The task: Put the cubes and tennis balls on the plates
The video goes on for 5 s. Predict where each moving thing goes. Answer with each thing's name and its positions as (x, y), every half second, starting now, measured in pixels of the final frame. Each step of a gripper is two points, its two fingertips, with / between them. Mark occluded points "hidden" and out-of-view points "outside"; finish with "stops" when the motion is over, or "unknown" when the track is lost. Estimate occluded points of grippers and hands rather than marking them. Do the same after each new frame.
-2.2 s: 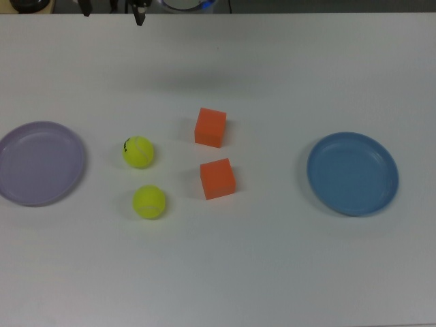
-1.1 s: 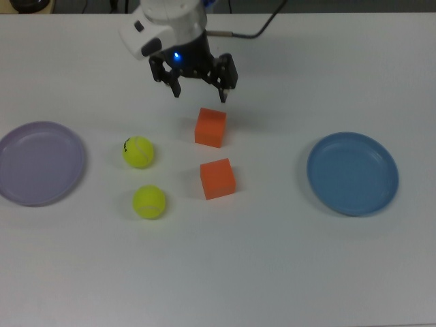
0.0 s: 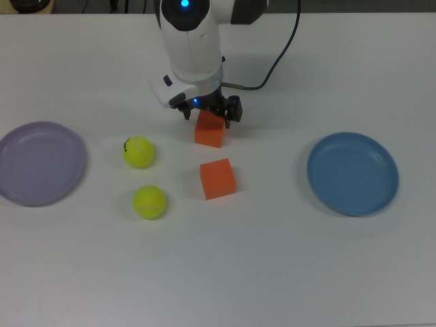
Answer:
orange cube: (211, 127) (209, 128) (213, 130) (250, 131) (306, 133) (339, 148) (344, 164) (343, 174) stops
gripper: (191, 118)/(228, 126) (189, 121)/(226, 129) (201, 126)/(224, 132) (236, 127)/(263, 130) (290, 133)/(319, 133) (332, 145)/(360, 142) (332, 162)/(360, 160) (333, 158)/(378, 156) (277, 154)/(321, 150) (212, 167)/(255, 159) (191, 171)/(233, 164)

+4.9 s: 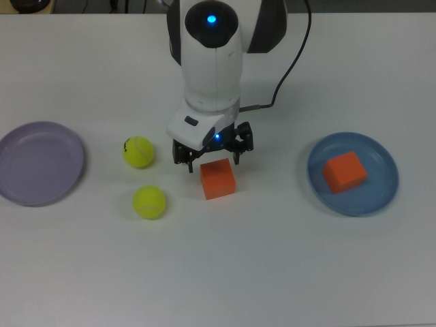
orange cube: (218, 178) (218, 178) (221, 178) (221, 177) (218, 180) (220, 183) (259, 173) (326, 155) (361, 152) (357, 158) (357, 161)
gripper: (194, 170)/(236, 163) (191, 172)/(231, 165) (197, 173)/(236, 166) (199, 174)/(239, 166) (193, 175)/(233, 167) (200, 184)/(232, 177) (223, 180)/(250, 174) (323, 146)/(351, 138) (342, 156)/(369, 147) (337, 161)/(363, 152) (332, 160)/(372, 148)

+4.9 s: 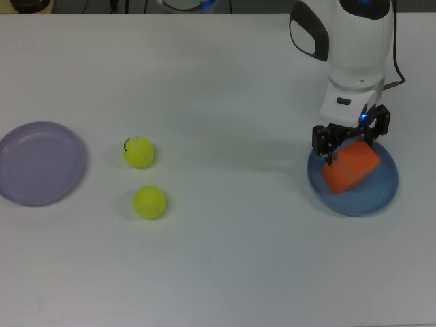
yellow tennis ball: (139, 152) (139, 152) (139, 152) (139, 152) (139, 152) (139, 152) (136, 151) (124, 150) (79, 139) (51, 145) (52, 149)
gripper: (332, 161)/(368, 150) (317, 133)/(364, 124) (219, 105)/(268, 106) (146, 105)/(189, 114) (123, 125)/(162, 134) (111, 134)/(148, 144) (116, 144)/(151, 154) (124, 155)/(149, 162) (63, 136)/(87, 147) (45, 144)/(67, 157) (36, 143)/(66, 160)

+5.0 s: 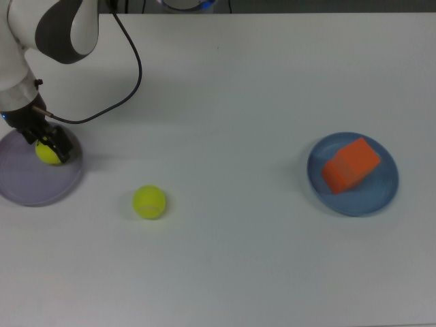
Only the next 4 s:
yellow tennis ball: (52, 149) (56, 144) (58, 140) stops
yellow tennis ball: (149, 202) (149, 202) (149, 202) (148, 203) (125, 198) (33, 162) (20, 155) (23, 155) (19, 149)
gripper: (36, 143)/(66, 160) (83, 161)/(118, 174) (126, 185)/(164, 194) (138, 200)/(175, 209) (124, 202)/(152, 209) (18, 157)/(42, 171) (17, 151)/(39, 164) (14, 133)/(46, 151) (48, 97)/(89, 108)

